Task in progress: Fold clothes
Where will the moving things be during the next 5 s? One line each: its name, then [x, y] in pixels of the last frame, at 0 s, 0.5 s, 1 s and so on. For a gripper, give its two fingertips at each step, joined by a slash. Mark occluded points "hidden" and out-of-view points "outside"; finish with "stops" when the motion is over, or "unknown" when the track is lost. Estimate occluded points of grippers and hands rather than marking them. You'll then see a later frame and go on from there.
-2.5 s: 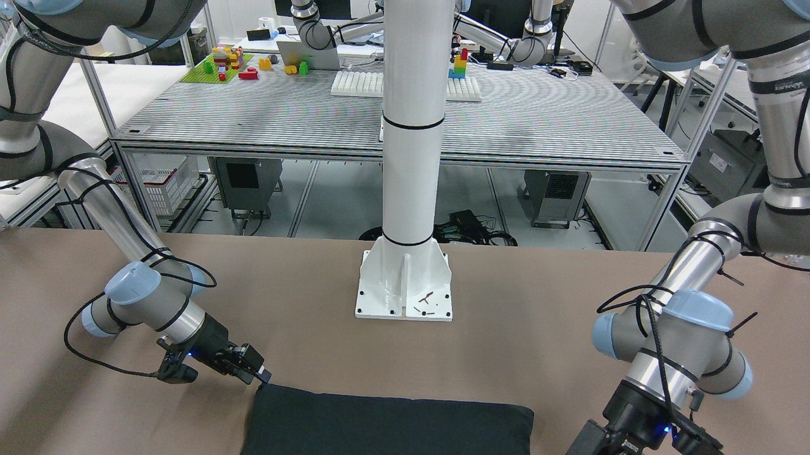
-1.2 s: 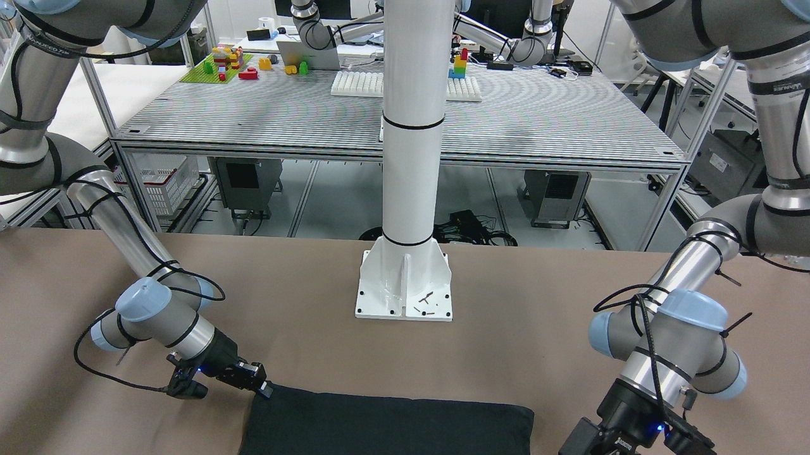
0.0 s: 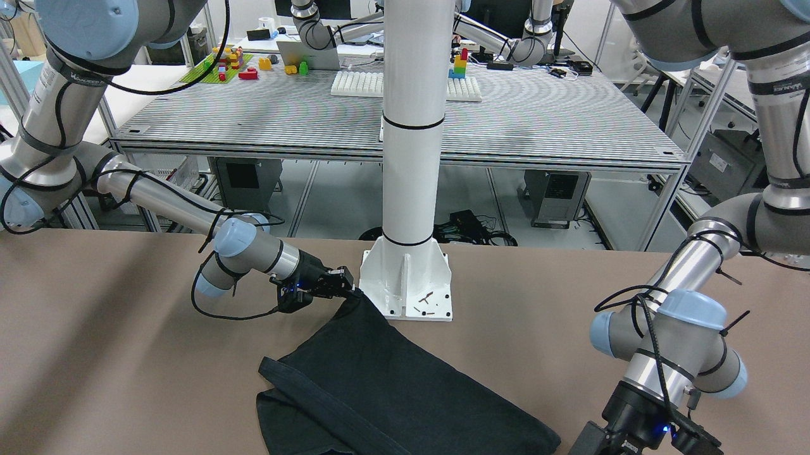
black cloth garment: [383, 398] [383, 398] [383, 398] [383, 398] [383, 398] [383, 398] [383, 399] [383, 400] [383, 401] [388, 407] [393, 413]
left gripper: [356, 292]/[353, 294] [326, 319]/[313, 325] [297, 346]/[273, 355] [284, 360]/[256, 369] [280, 365]/[253, 374] [277, 369]/[250, 378] [277, 371]/[250, 380] [276, 372]/[249, 382] [276, 373]/[248, 384] [280, 374]/[251, 385] [283, 375]/[253, 386]
right gripper: outside outside [545, 440]/[573, 454] [543, 438]/[571, 451] [538, 436]/[567, 448] [535, 435]/[563, 446] [538, 441]/[557, 448] [540, 447]/[552, 451] [543, 452]/[547, 454] outside outside

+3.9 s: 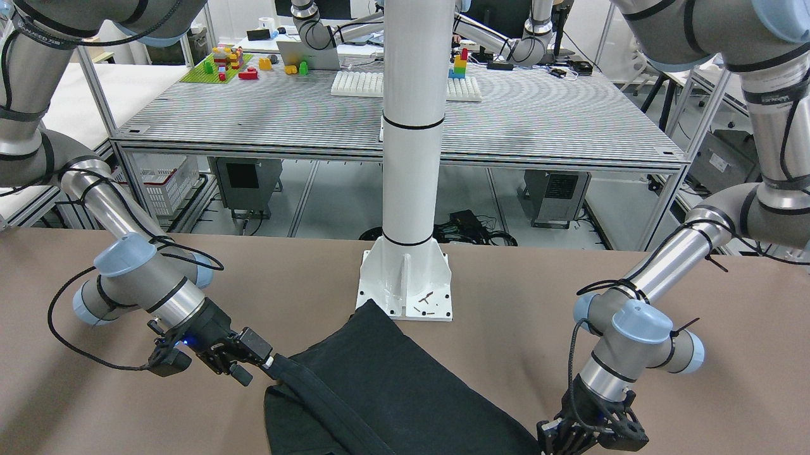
black cloth garment: [382, 401] [387, 406] [392, 412] stops
left gripper: [276, 373]/[248, 384] [279, 374]/[251, 385] [283, 375]/[253, 386] [294, 377]/[261, 390] [324, 374]/[286, 389] [360, 360]/[318, 375] [366, 358]/[329, 371] [363, 360]/[334, 371] [362, 362]/[339, 370] [369, 362]/[345, 370] [370, 364]/[350, 370]

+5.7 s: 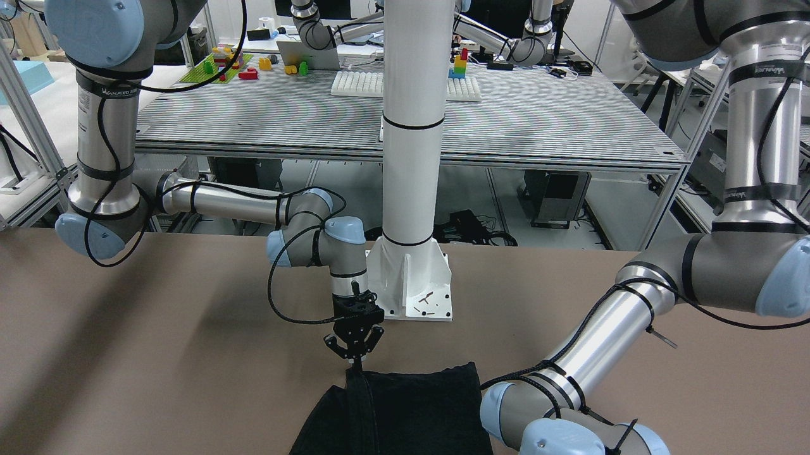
black cloth garment: [395, 416] [395, 416] [395, 415] [391, 415] [379, 415] [372, 412] [365, 410] [358, 408] stops
left gripper: [359, 368]/[356, 369] [356, 368]/[352, 369] [343, 377]/[340, 379] [326, 380]/[322, 381] [300, 372]/[296, 373] [291, 369]/[287, 370] [283, 366]/[279, 368] [277, 368]/[271, 369] [293, 412]/[263, 415] [306, 449]/[257, 452] outside

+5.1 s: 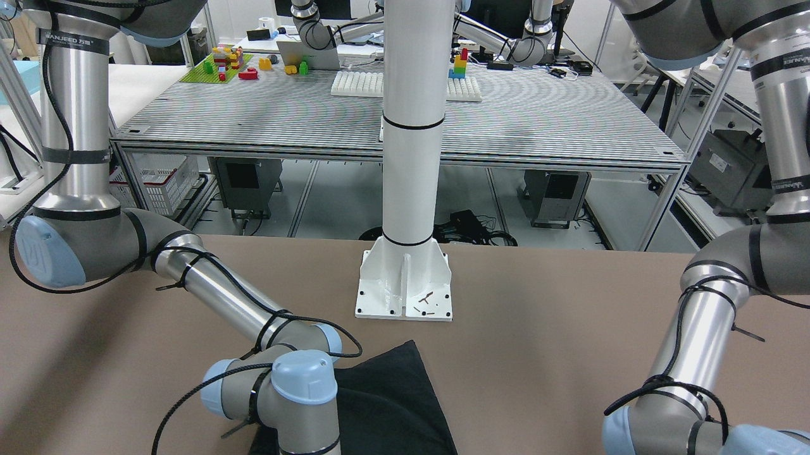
black cloth garment: [358, 408] [358, 408] [358, 408] [358, 408] [358, 408] [357, 410] [354, 414] [351, 418] [347, 420] stops

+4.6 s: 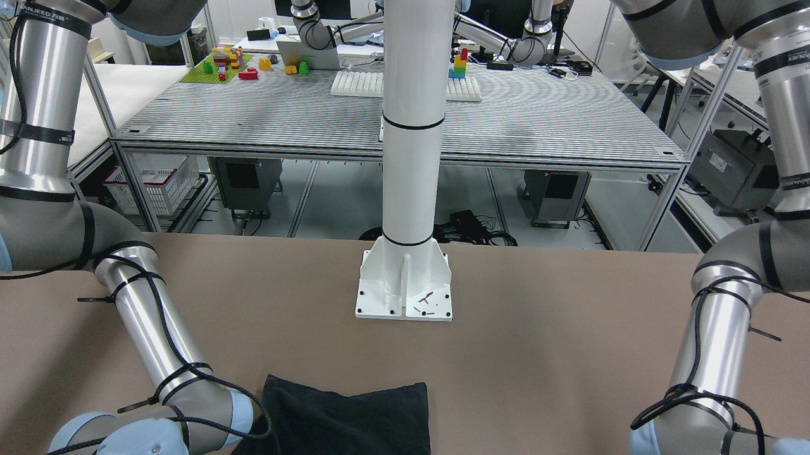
left gripper: outside outside outside outside outside outside [316, 443]/[280, 450] [295, 439]/[262, 444] [282, 425]/[252, 430] [268, 412]/[241, 417] [271, 410]/[251, 414]

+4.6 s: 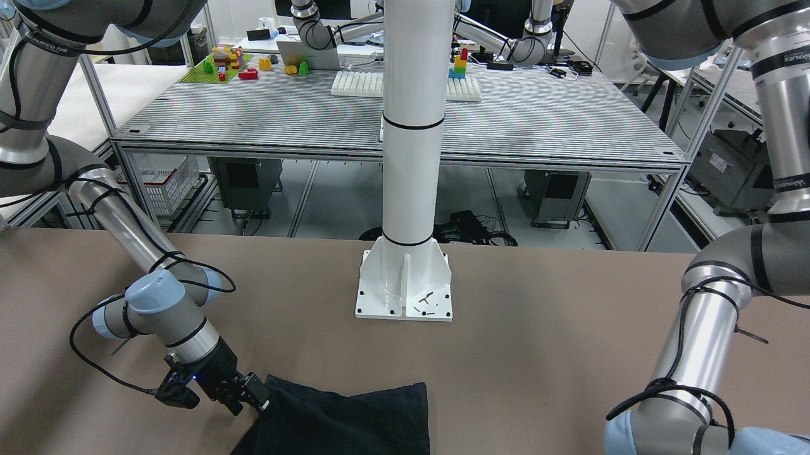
left gripper: [265, 408]/[238, 413] [274, 410]/[256, 414] [283, 412]/[274, 415] [287, 412]/[282, 415] [289, 411]/[284, 414] [288, 416]/[283, 418] [285, 423]/[281, 425] [283, 428]/[280, 430] stops
right gripper: outside outside outside outside outside outside outside [413, 388]/[447, 404] [405, 389]/[439, 403] [398, 389]/[431, 402] [405, 391]/[424, 399]

